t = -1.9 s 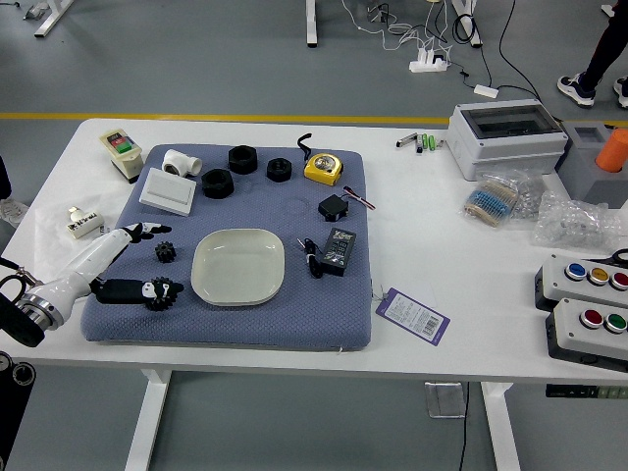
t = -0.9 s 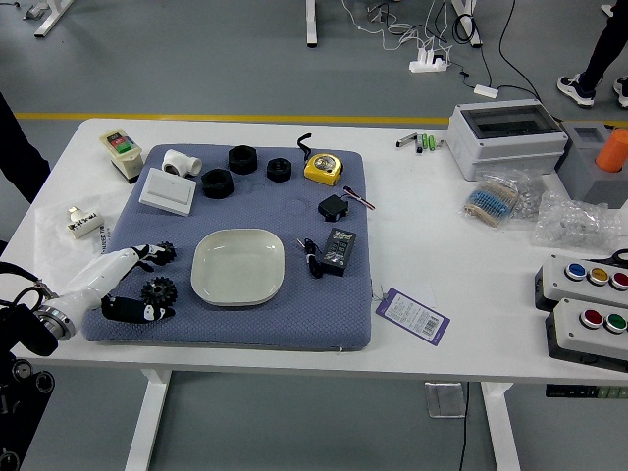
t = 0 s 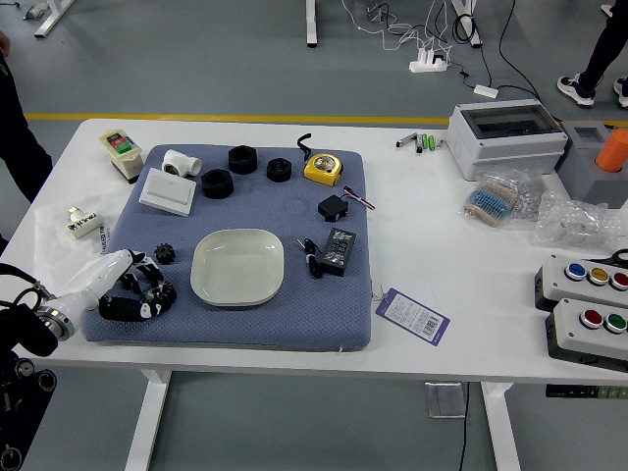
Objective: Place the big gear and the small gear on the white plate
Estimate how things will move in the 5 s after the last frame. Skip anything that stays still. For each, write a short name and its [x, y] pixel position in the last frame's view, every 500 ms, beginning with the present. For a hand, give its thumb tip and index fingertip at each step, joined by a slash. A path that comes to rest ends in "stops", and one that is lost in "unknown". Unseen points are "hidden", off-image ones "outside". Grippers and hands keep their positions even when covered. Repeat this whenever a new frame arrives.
big black gear: [160, 294] [158, 290] [158, 291] [159, 292] [163, 281] [198, 265] [235, 259] [246, 263] [249, 266] stops
white and black robot hand: [168, 303]/[160, 282] [166, 299]/[163, 269] [170, 309]/[167, 267] [170, 309]/[164, 278] [171, 298]/[170, 266] [204, 284]/[206, 250] [238, 277]/[244, 242] [247, 274]/[253, 236] [248, 270]/[246, 224] [214, 253]/[215, 203] [178, 264]/[188, 223]

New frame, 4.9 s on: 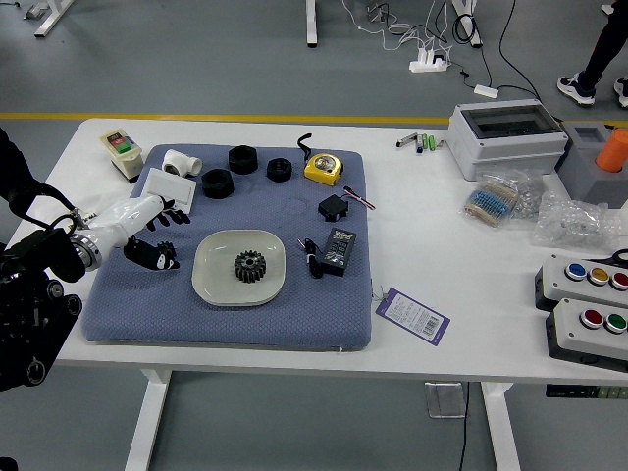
small black gear: [165, 252] [165, 252] [166, 253] [166, 254] [165, 254] [165, 253] [164, 249] [167, 242] [198, 237] [221, 248] [228, 255]
white and black robot hand: [179, 265]/[189, 222] [174, 259]/[183, 230] [170, 258]/[180, 237] [168, 262]/[182, 239] [169, 265]/[182, 241] [170, 263]/[181, 242] [170, 259]/[179, 244] [174, 252]/[182, 242] [201, 249]/[211, 239] [219, 265]/[226, 234] [223, 262]/[224, 216]

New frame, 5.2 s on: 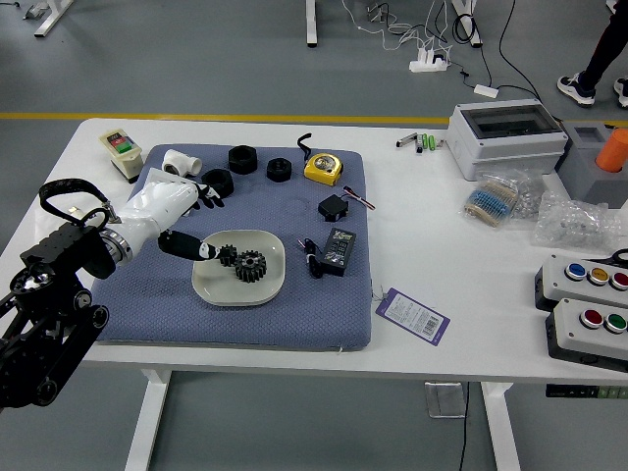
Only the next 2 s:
white and black robot hand: [224, 253]/[223, 205] [216, 231]/[202, 188] [182, 194]/[169, 173] [160, 186]/[147, 166] [146, 176]/[124, 173]

